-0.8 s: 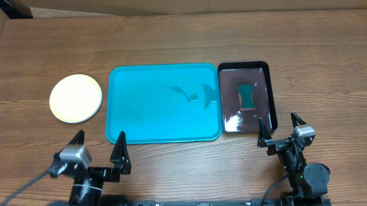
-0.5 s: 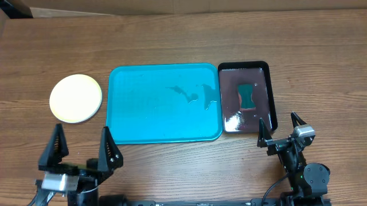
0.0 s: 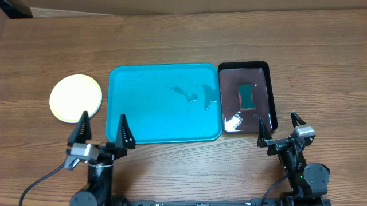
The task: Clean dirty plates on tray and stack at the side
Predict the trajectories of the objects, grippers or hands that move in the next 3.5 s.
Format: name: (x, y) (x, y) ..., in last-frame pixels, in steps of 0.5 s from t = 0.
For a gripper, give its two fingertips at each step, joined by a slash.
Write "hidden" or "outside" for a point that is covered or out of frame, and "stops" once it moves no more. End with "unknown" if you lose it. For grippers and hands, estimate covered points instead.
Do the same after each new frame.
robot's left gripper: (88, 111)/(122, 113) (103, 115)/(132, 116) (107, 120)/(137, 121) stops

